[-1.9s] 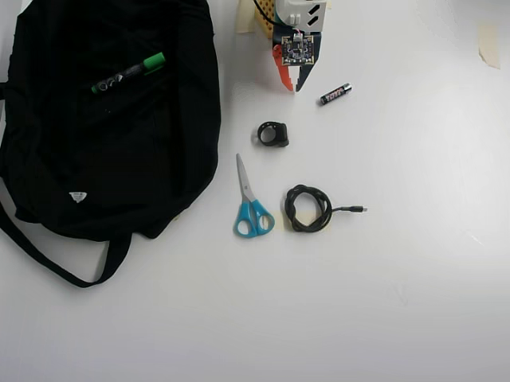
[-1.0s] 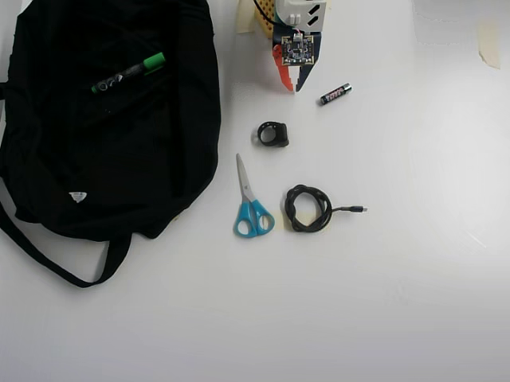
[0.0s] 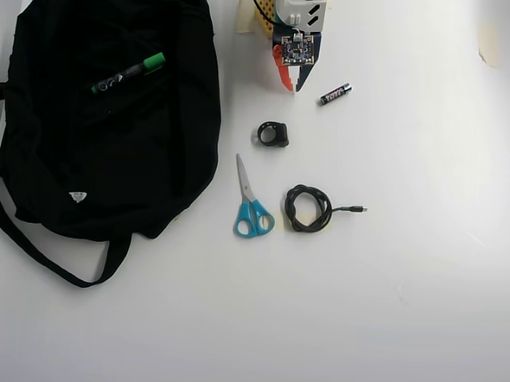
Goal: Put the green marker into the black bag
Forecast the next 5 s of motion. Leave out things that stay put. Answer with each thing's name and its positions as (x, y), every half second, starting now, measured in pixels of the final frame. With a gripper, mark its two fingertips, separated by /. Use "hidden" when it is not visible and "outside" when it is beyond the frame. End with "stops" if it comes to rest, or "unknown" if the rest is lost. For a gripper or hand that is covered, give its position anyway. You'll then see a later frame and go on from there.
gripper: (295, 88)/(295, 88) (295, 88)/(295, 88) (295, 88)/(295, 88) (295, 88)/(295, 88) (296, 89)/(296, 89) (301, 88)/(301, 88) (311, 108)/(311, 108) (313, 148)/(313, 148) (311, 225)/(311, 225) (313, 250)/(313, 250) (294, 252)/(294, 252)

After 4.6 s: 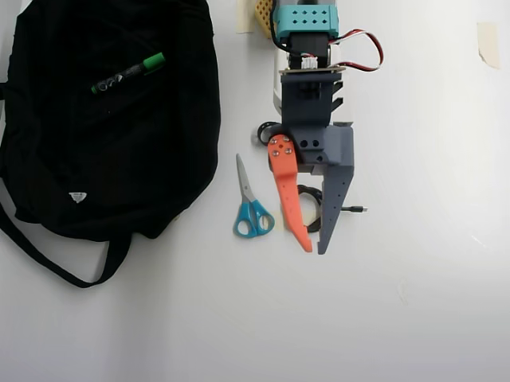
gripper: (316, 250)/(315, 250) (292, 253)/(292, 253) (290, 253)/(290, 253) (287, 243)/(287, 243) (290, 209)/(290, 209) (310, 190)/(310, 190) (314, 171)/(314, 171) (312, 152)/(311, 152) (311, 144)/(310, 144) (311, 144)/(310, 144) (315, 137)/(314, 137)

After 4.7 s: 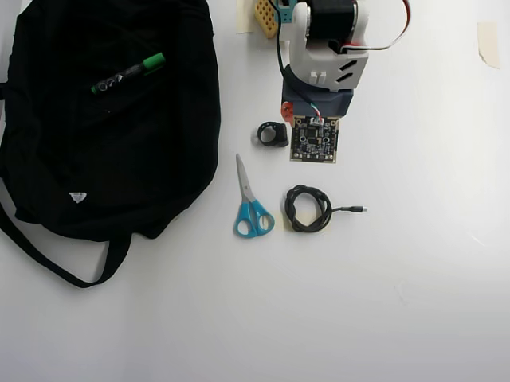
gripper: (311, 144)/(310, 144) (320, 116)/(319, 116) (334, 104)/(334, 104) (328, 112)/(328, 112) (320, 112)/(319, 112) (319, 119)/(319, 119) (305, 119)/(305, 120) (305, 119)/(305, 119) (314, 119)/(314, 119) (344, 112)/(344, 112) (339, 109)/(339, 109)

